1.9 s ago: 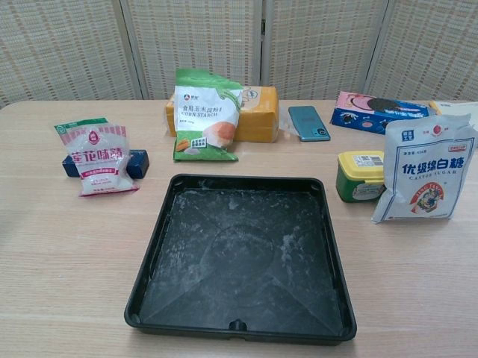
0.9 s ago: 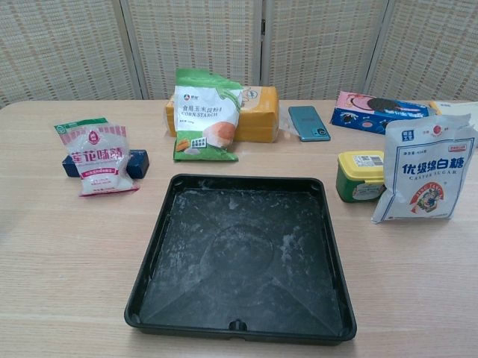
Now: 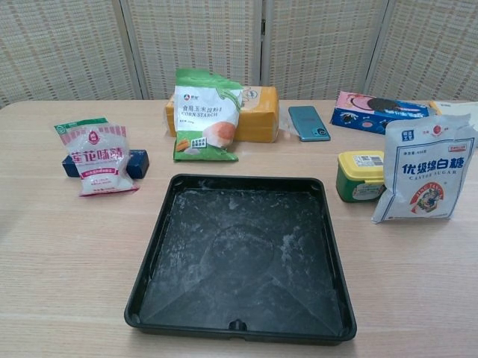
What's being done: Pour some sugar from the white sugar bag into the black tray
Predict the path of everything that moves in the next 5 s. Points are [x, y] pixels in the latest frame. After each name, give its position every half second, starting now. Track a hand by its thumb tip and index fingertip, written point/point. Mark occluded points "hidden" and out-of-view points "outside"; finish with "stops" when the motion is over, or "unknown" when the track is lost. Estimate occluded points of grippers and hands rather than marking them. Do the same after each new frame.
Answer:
white sugar bag: [426, 170] [426, 170] [426, 170] [430, 220] [435, 254] [436, 260] [436, 260] [436, 260] [436, 260] [430, 256] [414, 249]
right five-fingered robot hand: outside outside [477, 218]/[462, 170] [477, 245]/[435, 192] [477, 272]/[445, 217] outside [477, 240]/[476, 175] [477, 261]/[458, 195] [477, 277]/[451, 213] [477, 282]/[418, 212] [456, 278]/[384, 209]

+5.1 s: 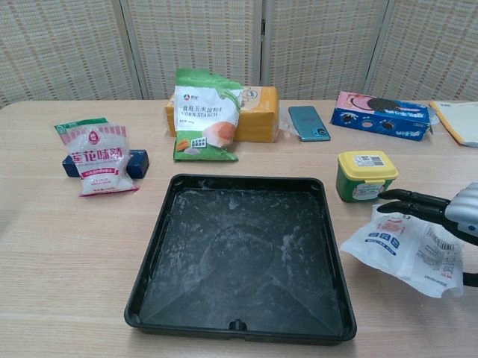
white sugar bag: [410, 248] [398, 239] [397, 239] [397, 239] [395, 239] [393, 238] [399, 233] [404, 213] [392, 176] [336, 155] [319, 160]
right five-fingered robot hand: [450, 277]/[377, 209] [432, 268]/[361, 205] [477, 265]/[400, 210] [451, 263]/[382, 208] [435, 261]/[370, 208] [431, 258]/[371, 211] [431, 251]/[378, 208] [436, 228]/[387, 186] [428, 189]/[378, 146] [377, 157]/[327, 120] [363, 163]/[312, 128]

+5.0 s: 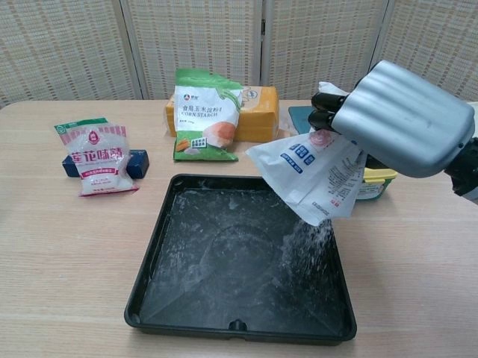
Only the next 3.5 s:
white sugar bag: [319, 160] [329, 157] [361, 159] [396, 176] [449, 204] [471, 212] [467, 226] [459, 225]
right five-fingered robot hand: [363, 163]/[312, 128] [366, 164]/[326, 126] [372, 178]/[356, 129] [403, 195]/[399, 144] [463, 229]/[454, 175] [477, 236]/[476, 186] [477, 243]/[466, 196] [477, 227]/[452, 175]

